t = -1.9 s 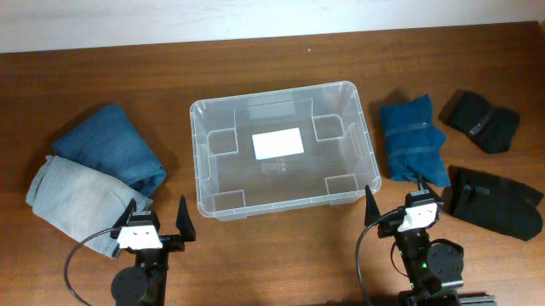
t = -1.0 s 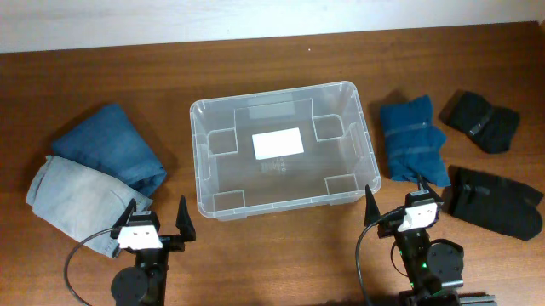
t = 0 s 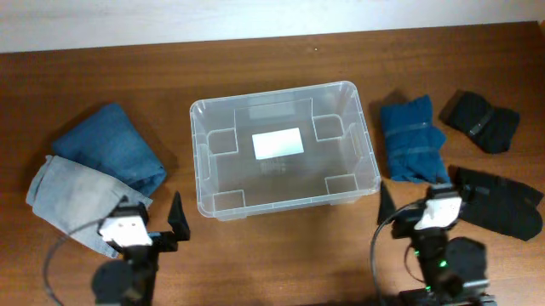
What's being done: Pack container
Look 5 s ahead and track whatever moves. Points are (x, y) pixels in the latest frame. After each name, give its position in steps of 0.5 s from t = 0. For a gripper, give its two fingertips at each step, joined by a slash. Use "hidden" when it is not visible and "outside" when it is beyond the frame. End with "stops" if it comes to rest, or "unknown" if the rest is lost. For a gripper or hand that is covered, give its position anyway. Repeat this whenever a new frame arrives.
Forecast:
teal taped cloth bundle: (414, 141) (414, 141) (416, 139) (418, 136) (401, 91) (251, 134) (244, 163) stops
large black cloth bundle: (496, 202) (496, 202) (496, 202) (496, 202) (496, 202) (496, 202) (496, 202) (496, 202) (496, 202) (491, 198) (436, 132)
left gripper: (125, 196)/(177, 191) (136, 138)/(174, 159) (137, 125)/(173, 153) (136, 124)/(171, 153) (82, 140)/(121, 159) (75, 144)/(113, 160) stops
right gripper: (382, 181)/(437, 174) (424, 138)/(436, 113) (426, 129)/(431, 108) (419, 129)/(424, 119) (387, 90)/(388, 82) (246, 133)/(243, 124) (241, 151)/(238, 138) (516, 151)/(514, 115) (489, 212)/(513, 194) (482, 199)/(489, 193) (434, 136)/(437, 127)

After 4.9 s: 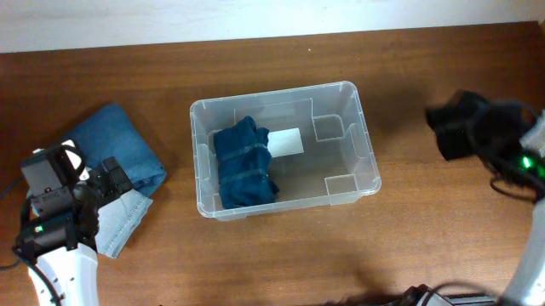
large black cloth bundle: (468, 130) (307, 139) (312, 147) (317, 155) stops
small black cloth bundle: (483, 122) (483, 122) (483, 122) (483, 122) (479, 121) (468, 109) (439, 70) (379, 105) (319, 140) (295, 155) (296, 152)
left gripper: (75, 144)/(113, 160) (75, 144)/(113, 160) (75, 144)/(114, 160) (75, 144)/(114, 161) (75, 144)/(114, 161) (75, 144)/(114, 161) (75, 144)/(114, 161) (75, 144)/(114, 161) (75, 144)/(114, 161) (75, 144)/(114, 161) (44, 171)/(89, 186)
right gripper: (467, 133)/(470, 124) (305, 148)/(303, 139) (401, 141)/(398, 127) (497, 134)/(492, 115) (496, 133)/(495, 118) (476, 116)/(478, 108) (447, 75)/(448, 66) (383, 107)/(382, 100) (319, 140)/(316, 133) (293, 159)/(284, 148) (317, 134)/(302, 114)

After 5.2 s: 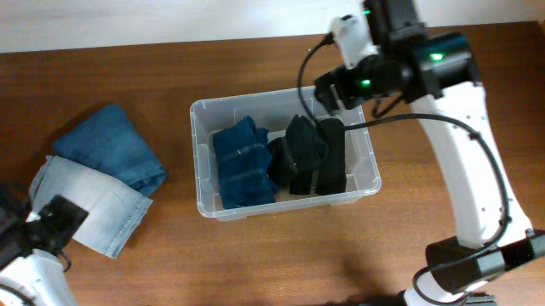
folded light blue jeans: (88, 204) (89, 204) (101, 192) (100, 130) (264, 124) (320, 142) stops
folded dark blue jeans: (109, 155) (109, 155) (113, 144) (115, 145) (115, 145) (115, 145) (115, 145) (115, 145) (120, 145) (125, 142) (202, 135)
left gripper: (24, 189)/(72, 202) (56, 201)/(86, 209) (92, 206)/(101, 211) (95, 144)/(100, 148) (250, 131)/(255, 136) (310, 115)/(319, 151) (229, 115)/(244, 147) (92, 127)/(117, 140) (96, 145)/(107, 151) (104, 135)/(109, 140) (187, 132)/(191, 138)
right gripper: (334, 114)/(317, 90) (336, 117)/(319, 94) (336, 119)/(319, 95) (389, 107)/(387, 69) (456, 108)/(472, 65) (469, 108)/(487, 65) (467, 107)/(485, 64) (463, 103)/(481, 64) stops

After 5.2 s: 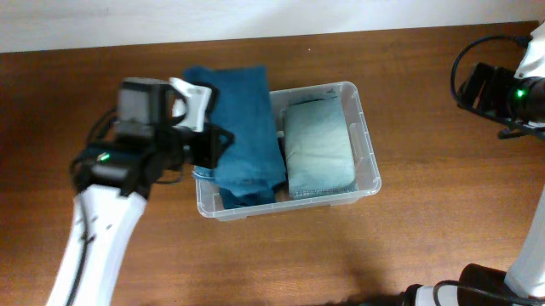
folded dark blue jeans: (239, 132) (246, 155) stops
left gripper: (228, 133)/(232, 139) (234, 116)/(233, 156) (219, 94)/(225, 137) (227, 109)/(228, 139) (199, 118)/(208, 140) (141, 105)/(168, 130) (98, 117)/(140, 140) (112, 206)/(157, 216) (119, 215)/(161, 232) stops
right gripper: (459, 103)/(479, 64) (459, 103)/(479, 64) (459, 103)/(479, 64) (458, 103)/(478, 64) (444, 107)/(456, 67) (422, 114)/(422, 73) (402, 138)/(404, 102) (393, 218)/(441, 204) (384, 223)/(434, 208) (378, 191)/(433, 181) (378, 183)/(432, 176)

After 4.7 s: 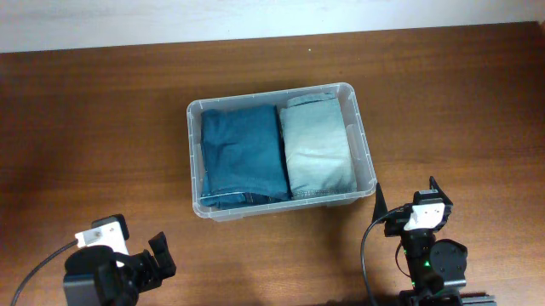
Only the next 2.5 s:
left gripper: (119, 215)/(161, 232) (119, 215)/(161, 232) (119, 206)/(169, 195) (126, 199)/(177, 195) stops

